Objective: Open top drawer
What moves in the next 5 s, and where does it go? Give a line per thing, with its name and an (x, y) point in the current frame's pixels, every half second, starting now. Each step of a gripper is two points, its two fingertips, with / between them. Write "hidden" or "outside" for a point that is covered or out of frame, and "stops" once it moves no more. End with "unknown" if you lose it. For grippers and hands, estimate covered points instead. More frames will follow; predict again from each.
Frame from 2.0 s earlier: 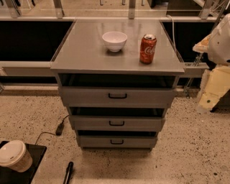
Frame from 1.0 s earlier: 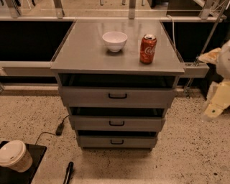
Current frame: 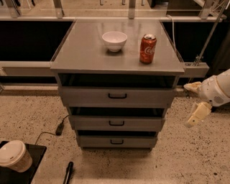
robot gripper with yellow fingers: (184, 86)/(187, 126) (179, 86)/(183, 125) (160, 83)/(163, 121) (158, 82)/(160, 120) (154, 79)/(151, 115) (150, 80)/(147, 116) (142, 84)/(137, 116) (140, 84)/(133, 117) (140, 84)/(132, 116) (139, 86)/(133, 110) (138, 89)/(134, 101)

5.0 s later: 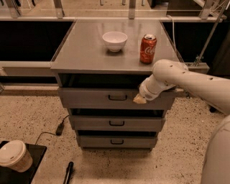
gray top drawer with black handle: (117, 92) (117, 93) (117, 93) (117, 94) (117, 95) (117, 96) (118, 98) (117, 98) (117, 100) (118, 101) (118, 103)
robot gripper with yellow fingers: (138, 89)/(134, 101) (138, 89)/(134, 100) (138, 90)/(134, 100) (137, 91)/(134, 101) (137, 92)/(134, 103) (137, 93)/(134, 104) (138, 95)/(135, 106) (137, 96)/(135, 106) (137, 100)/(135, 109) (137, 103)/(136, 112) (138, 107)/(137, 116)

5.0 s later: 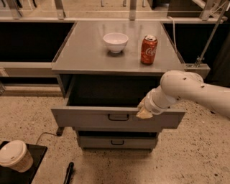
gray top drawer with black handle: (118, 103) (118, 104) (117, 106) (117, 107) (117, 109) (117, 111) (118, 112) (117, 113) (117, 115) (118, 117) (118, 119)
robot gripper with yellow fingers: (138, 107)/(137, 116) (138, 109)/(137, 118) (138, 112)/(137, 121) (139, 114)/(138, 124) (140, 117)/(139, 127) (141, 121)/(139, 131) (142, 123)/(140, 133) (142, 126)/(141, 137) (143, 130)/(142, 140) (144, 134)/(143, 144) (145, 137)/(143, 148)

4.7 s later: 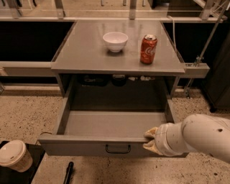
gray top drawer with black handle: (118, 118) (118, 119) (118, 121) (118, 122) stops
robot gripper with yellow fingers: (144, 135)/(143, 146) (145, 138)/(144, 149) (146, 140)/(144, 151) (146, 143)/(145, 154) (147, 145)/(145, 157) (148, 142)/(145, 160) (150, 140)/(145, 164) (152, 134)/(145, 167) (156, 122)/(148, 168) (161, 108)/(151, 163) (167, 90)/(156, 146)

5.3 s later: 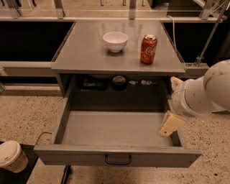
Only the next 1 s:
robot gripper with yellow fingers: (172, 78)/(160, 134) (212, 64)/(192, 122) (229, 61)/(215, 113)

